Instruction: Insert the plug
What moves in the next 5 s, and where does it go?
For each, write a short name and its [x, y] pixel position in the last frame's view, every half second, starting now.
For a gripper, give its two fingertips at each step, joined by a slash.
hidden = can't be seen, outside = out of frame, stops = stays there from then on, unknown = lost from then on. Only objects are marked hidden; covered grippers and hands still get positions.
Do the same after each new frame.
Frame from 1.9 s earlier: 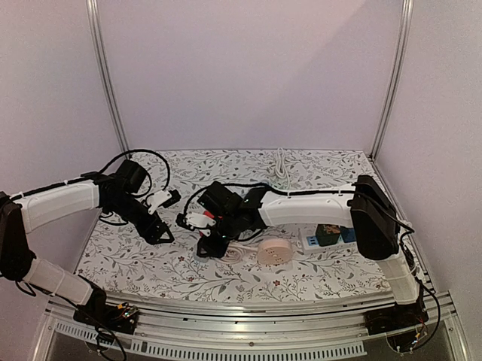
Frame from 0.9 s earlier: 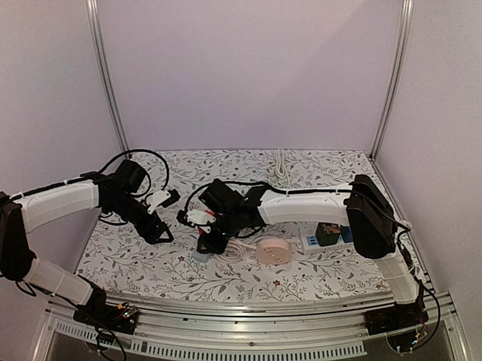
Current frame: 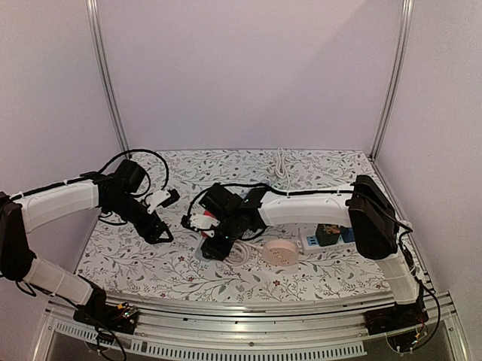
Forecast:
pink round plug: hidden hidden hidden hidden [208, 244] [208, 243] [210, 241] [208, 228] [204, 209] [197, 196] [196, 187]
pink round socket hub: [280, 253] [280, 252] [278, 252] [278, 252] [278, 252] [278, 252] [279, 253] [271, 246] [259, 234] [250, 228] [249, 224]
coiled pink cord: [234, 253] [234, 252] [234, 250] [234, 250] [234, 250] [233, 255] [231, 259] [227, 248] [223, 228] [216, 214] [214, 207]
robot's left gripper: [160, 225]/[172, 240] [160, 225]/[172, 240] [160, 225]/[172, 240] [160, 226]/[171, 241] [160, 226]/[171, 241] [160, 226]/[172, 241] [160, 227]/[172, 241] [158, 214]/[168, 228] [159, 174]/[168, 188] [187, 204]/[190, 216] [189, 191]/[192, 196]
robot's right gripper: [205, 257]/[212, 242] [202, 254]/[209, 240] [202, 249]/[209, 238] [204, 248]/[211, 238] [215, 235]/[225, 223] [221, 245]/[228, 237] [224, 248]/[229, 242] [233, 248]/[235, 245] [223, 214]/[224, 210] [216, 200]/[218, 196] [214, 189]/[216, 186]

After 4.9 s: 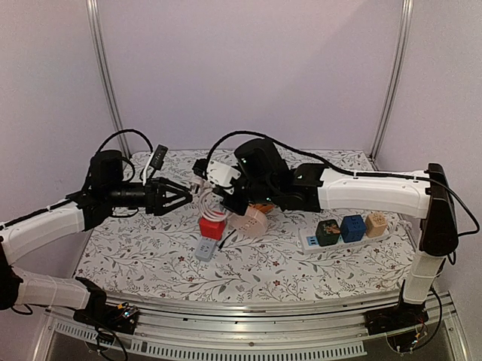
pink round plug: [197, 184] [195, 196] [195, 211] [194, 216] [193, 219] [192, 220] [191, 232] [191, 236] [191, 235] [192, 235] [196, 234]
pink round socket hub: [249, 222] [249, 231] [253, 246] [249, 250] [245, 251] [245, 249] [235, 263] stops
coiled pink cord: [214, 205] [213, 216] [216, 232] [211, 236] [206, 238] [208, 237] [206, 247] [205, 251] [204, 250] [206, 249] [209, 248]
robot's left gripper: [189, 191]/[191, 197] [193, 191]/[196, 190] [186, 207]/[187, 208] [185, 213]/[187, 211] [189, 215]/[190, 216] [189, 215]/[190, 216] [190, 229]/[189, 239] [191, 232]/[190, 243] [192, 232]/[191, 243] [193, 231]/[191, 245] [194, 234]/[193, 250]
robot's right gripper: [215, 190]/[216, 187] [212, 194]/[214, 190] [216, 219]/[217, 215] [209, 223]/[211, 219] [207, 221]/[209, 217] [207, 223]/[209, 218] [206, 241]/[212, 211] [198, 246]/[201, 226] [196, 246]/[198, 232] [200, 243]/[200, 242] [205, 241]/[205, 240]

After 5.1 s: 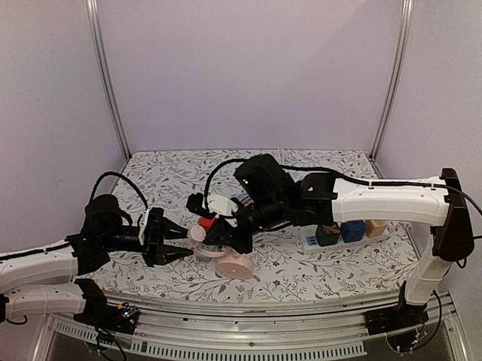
pink round socket hub: [235, 266] [235, 267] [235, 268] [235, 267] [241, 271] [256, 285] [272, 299] [272, 296] [278, 294] [277, 292] [280, 289]
coiled pink cord: [210, 247] [211, 249] [212, 251] [211, 251] [216, 253] [229, 259] [242, 266] [246, 256] [252, 254] [250, 251] [254, 249]
robot's left gripper: [195, 235]/[193, 252] [197, 238]/[197, 244] [198, 239]/[198, 245] [198, 239]/[198, 244] [193, 223]/[194, 254] [172, 205]/[183, 228] [154, 193]/[172, 211] [147, 189]/[168, 205] [137, 186]/[160, 200] [138, 190]/[160, 204] [140, 190]/[161, 205]
robot's right gripper: [205, 241]/[205, 240] [205, 243]/[205, 242] [202, 252]/[206, 229] [191, 245]/[194, 233] [199, 239]/[202, 229] [271, 237]/[278, 227] [205, 266]/[210, 258] [194, 248]/[198, 240] [201, 251]/[204, 243] stops

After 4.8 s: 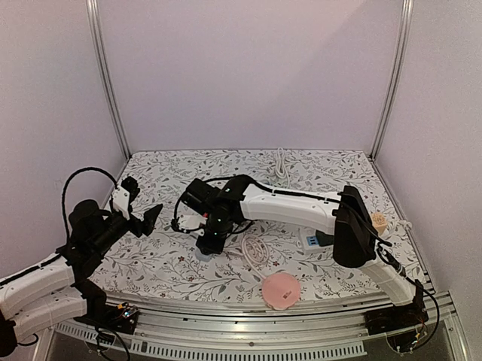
pink round socket hub: [281, 290] [279, 287] [279, 287] [280, 287] [286, 285] [294, 282] stops
robot's right gripper: [205, 252]/[208, 243] [203, 249]/[205, 241] [203, 251]/[206, 242] [205, 255]/[208, 246] [211, 260]/[214, 251] [212, 261]/[214, 252] [213, 263]/[215, 254] [213, 263]/[218, 248] [208, 261]/[214, 242] [204, 254]/[208, 241] [209, 249]/[210, 248]

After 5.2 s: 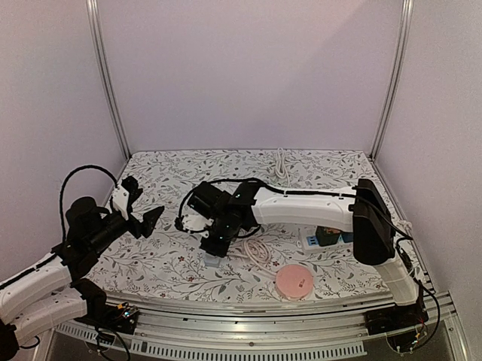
robot's left gripper: [143, 191]/[163, 207] [143, 191]/[164, 208] [144, 192]/[164, 208] [153, 199]/[169, 218] [176, 229]/[179, 251] [199, 254]/[196, 268] [212, 251]/[208, 264] [217, 245]/[213, 261] [217, 246]/[214, 261] [219, 241]/[215, 260] [218, 247]/[215, 258]
robot's right gripper: [210, 251]/[211, 249] [211, 251]/[211, 251] [211, 251]/[211, 251] [212, 250]/[212, 250] [215, 250]/[218, 243] [232, 263]/[236, 254] [231, 257]/[235, 248] [239, 259]/[245, 248] [249, 252]/[256, 242] [251, 254]/[258, 244] [252, 255]/[259, 246]

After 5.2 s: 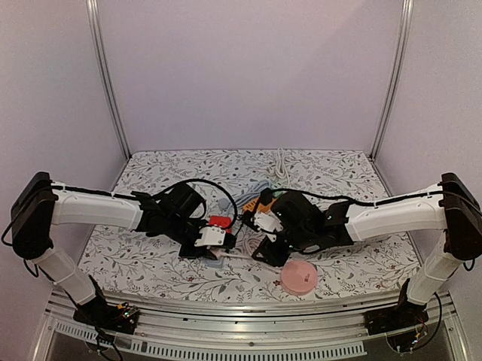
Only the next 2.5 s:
robot's left gripper: [218, 248]/[216, 258] [217, 251]/[214, 260] [216, 251]/[213, 260] [211, 245]/[206, 261] [190, 206]/[193, 226] [113, 175]/[137, 182]
robot's right gripper: [254, 257]/[260, 248] [259, 258]/[266, 248] [252, 249]/[260, 239] [255, 244]/[264, 232] [287, 205]/[311, 193] [372, 174]/[399, 181]

